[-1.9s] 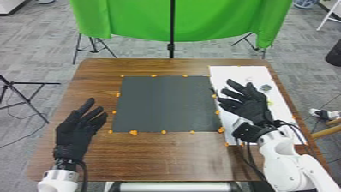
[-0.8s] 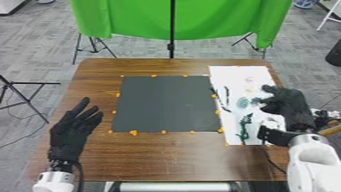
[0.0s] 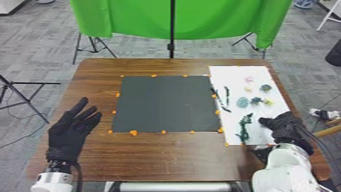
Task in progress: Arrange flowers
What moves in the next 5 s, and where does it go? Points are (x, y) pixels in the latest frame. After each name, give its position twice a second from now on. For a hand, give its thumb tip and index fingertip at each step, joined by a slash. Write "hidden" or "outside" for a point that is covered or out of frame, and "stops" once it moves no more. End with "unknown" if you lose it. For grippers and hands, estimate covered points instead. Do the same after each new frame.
green leafy sprig: (245, 128) (245, 128) (245, 128) (243, 127) (240, 125) (233, 118) hidden hidden hidden hidden hidden
left: (67, 113)/(86, 99) (66, 112)/(85, 99) (66, 112)/(85, 99) (66, 112)/(85, 98) (65, 111)/(84, 97) (62, 109)/(82, 95) (59, 100)/(79, 85) (60, 91)/(81, 77) (62, 88)/(83, 74) (58, 95)/(79, 80) (50, 105)/(72, 89)
right: (259, 120)/(273, 121) (244, 122)/(258, 120) (232, 130)/(241, 122) (233, 129)/(239, 121) (233, 128)/(238, 120) (215, 116)/(221, 107) (157, 105)/(161, 96) (133, 111)/(136, 101) (132, 119)/(135, 108) (163, 114)/(169, 105) (214, 104)/(225, 98)

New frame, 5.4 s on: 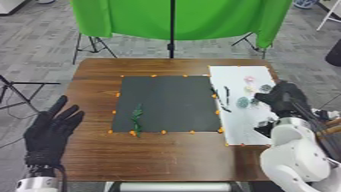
thin branched stem with olive tufts: hidden (278, 129) (278, 129) (276, 125) (220, 118) (172, 114) (162, 116) stops
left: (44, 113)/(66, 97) (45, 112)/(67, 96) (46, 112)/(68, 96) (46, 111)/(68, 95) (46, 111)/(68, 95) (49, 110)/(69, 95) (53, 106)/(73, 92) (56, 104)/(76, 89) (58, 104)/(77, 90) stops
right: (255, 96)/(270, 92) (277, 121)/(291, 115) (277, 129)/(285, 121) (275, 124)/(282, 117) (220, 115)/(225, 107) (172, 111)/(175, 102) (159, 113)/(161, 105) (155, 114)/(158, 105) (151, 112)/(157, 104) (152, 115)/(159, 107) (154, 120)/(161, 111)

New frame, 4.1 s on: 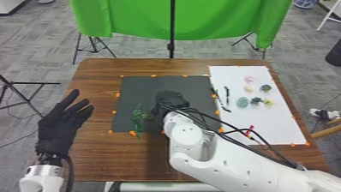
dark V-shaped sprig: (222, 99) (222, 99) (222, 99) (222, 99) (222, 99) (222, 99) (222, 99) (224, 100) (220, 102) (196, 116) (193, 118)
right: (151, 112)/(157, 103) (152, 116)/(159, 108) (154, 120)/(161, 112) (162, 121)/(169, 113) (194, 108)/(200, 100) (218, 98)/(224, 90) (215, 98)/(220, 90) (218, 98)/(222, 91) (215, 97)/(220, 89) (192, 112)/(198, 104) (189, 119)/(194, 110)

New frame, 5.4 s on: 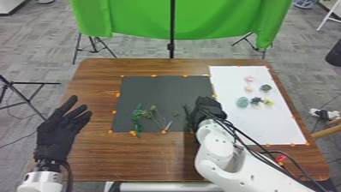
light blue round flower: (242, 102) (242, 102) hidden (242, 102) hidden hidden (144, 99) (128, 115) (125, 122) hidden hidden
left: (58, 110)/(76, 97) (57, 110)/(76, 97) (55, 110)/(74, 97) (53, 109)/(73, 95) (53, 110)/(73, 96) (53, 108)/(73, 94) (52, 103)/(72, 89) (52, 93)/(72, 79) (53, 89)/(74, 74) (55, 90)/(75, 76) (51, 97)/(71, 83)
right: (190, 117)/(196, 107) (187, 116)/(198, 107) (209, 98)/(224, 91) (244, 97)/(252, 90) (239, 103)/(245, 95) (216, 105)/(219, 97) (164, 102)/(165, 94) (126, 119)/(122, 108) (122, 126)/(118, 114) (123, 124)/(120, 110) (150, 108)/(150, 95)

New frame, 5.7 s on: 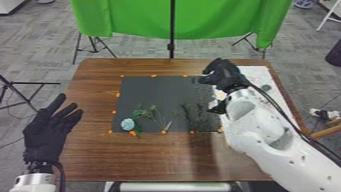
left: (43, 110)/(64, 94) (44, 110)/(65, 95) (45, 110)/(66, 95) (45, 110)/(66, 95) (44, 107)/(65, 92) (49, 97)/(70, 82) (49, 86)/(70, 71) (51, 87)/(72, 73) (51, 103)/(72, 89) (52, 111)/(71, 97) (51, 115)/(71, 99)
right: (198, 80)/(204, 72) (227, 94)/(233, 85) (250, 105)/(256, 96) (246, 103)/(250, 95) (209, 93)/(212, 85) (144, 93)/(145, 83) (134, 96)/(133, 87) (131, 101)/(132, 90) (124, 99)/(132, 87) (180, 76)/(189, 68) (247, 91)/(258, 84)

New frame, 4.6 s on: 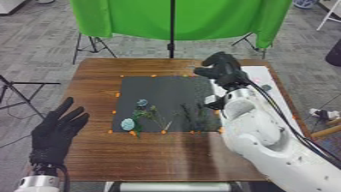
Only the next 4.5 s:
yellow flower: hidden (268, 102) hidden (254, 90) (192, 87) (154, 98) (147, 105) (150, 107) hidden (152, 108)
left: (52, 113)/(71, 98) (51, 115)/(71, 100) (53, 115)/(72, 100) (51, 114)/(71, 99) (52, 114)/(71, 99) (54, 110)/(74, 96) (56, 107)/(75, 93) (58, 106)/(77, 92) (58, 107)/(77, 93) (56, 110)/(75, 97)
right: (194, 71)/(203, 63) (261, 95)/(272, 89) (263, 103)/(270, 97) (254, 95)/(259, 89) (193, 92)/(195, 83) (155, 103)/(155, 94) (148, 110)/(147, 100) (149, 113)/(149, 101) (143, 109)/(148, 97) (175, 82)/(184, 73)

